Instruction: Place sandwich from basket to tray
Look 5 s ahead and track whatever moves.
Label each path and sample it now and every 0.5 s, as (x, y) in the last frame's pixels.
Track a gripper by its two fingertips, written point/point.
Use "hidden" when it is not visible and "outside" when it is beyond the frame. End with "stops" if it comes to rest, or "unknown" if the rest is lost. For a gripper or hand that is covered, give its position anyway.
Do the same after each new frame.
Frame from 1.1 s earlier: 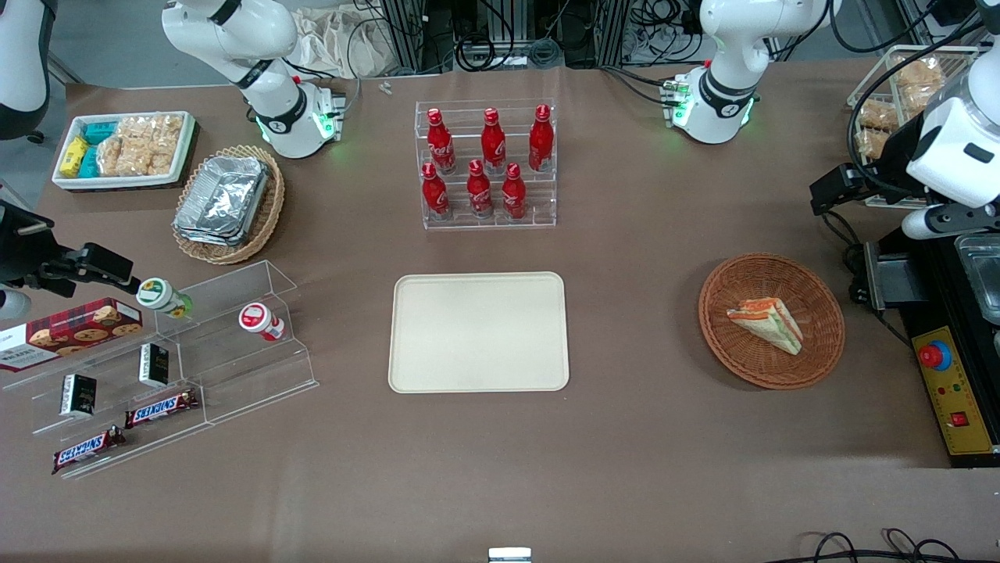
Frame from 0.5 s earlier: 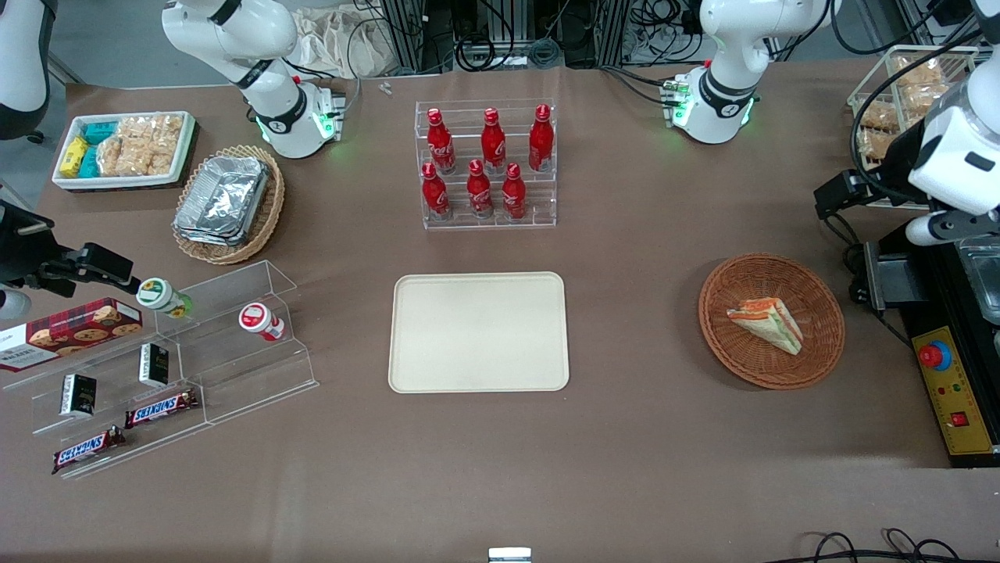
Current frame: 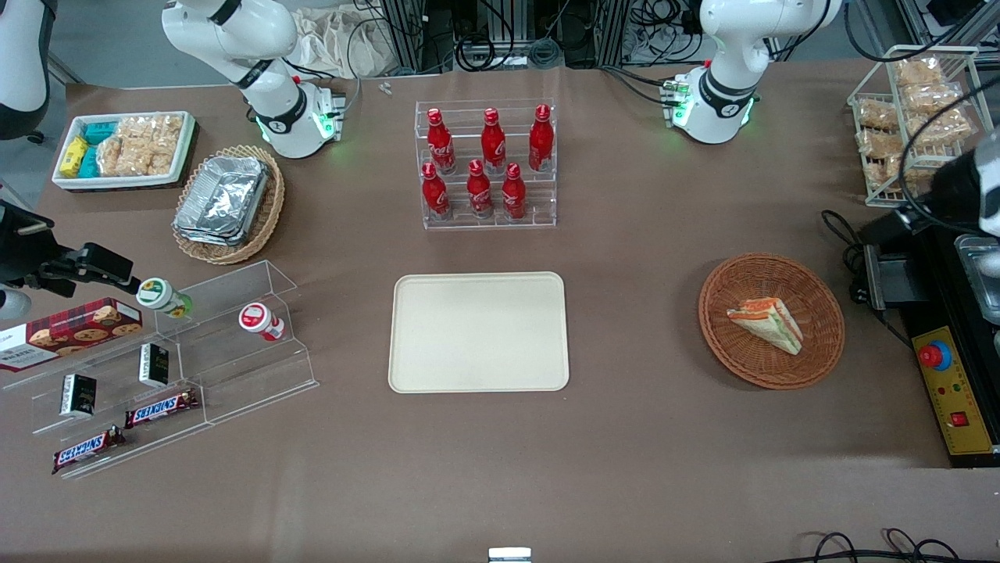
triangular sandwich: (767, 322) (767, 322) (767, 322) (767, 322) (769, 321) (771, 319) (748, 309) (685, 286) (610, 270) (556, 301) (544, 326)
gripper: (864, 242)/(919, 215) (830, 287)/(870, 258) (778, 317)/(809, 286) (761, 323)/(792, 292) (756, 329)/(784, 299) (760, 322)/(775, 306) (782, 294)/(790, 286) (732, 242)/(741, 238) (592, 221)/(601, 222) (547, 268)/(555, 269) (538, 300)/(545, 301)

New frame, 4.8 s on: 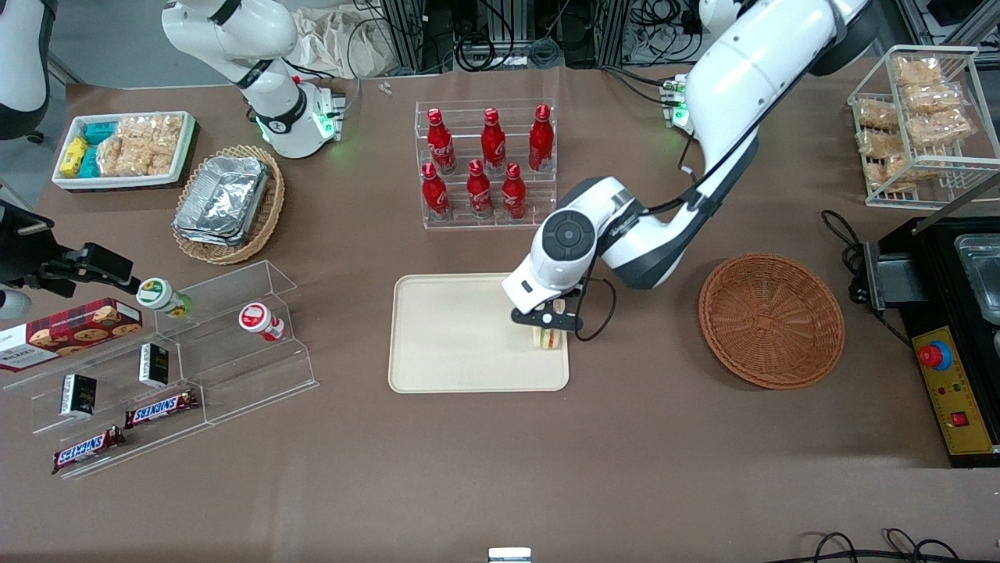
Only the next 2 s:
gripper: (541, 295)/(548, 296) (534, 306)/(550, 309) (542, 294)/(589, 297) (661, 259)/(719, 261) (819, 230)/(883, 235)

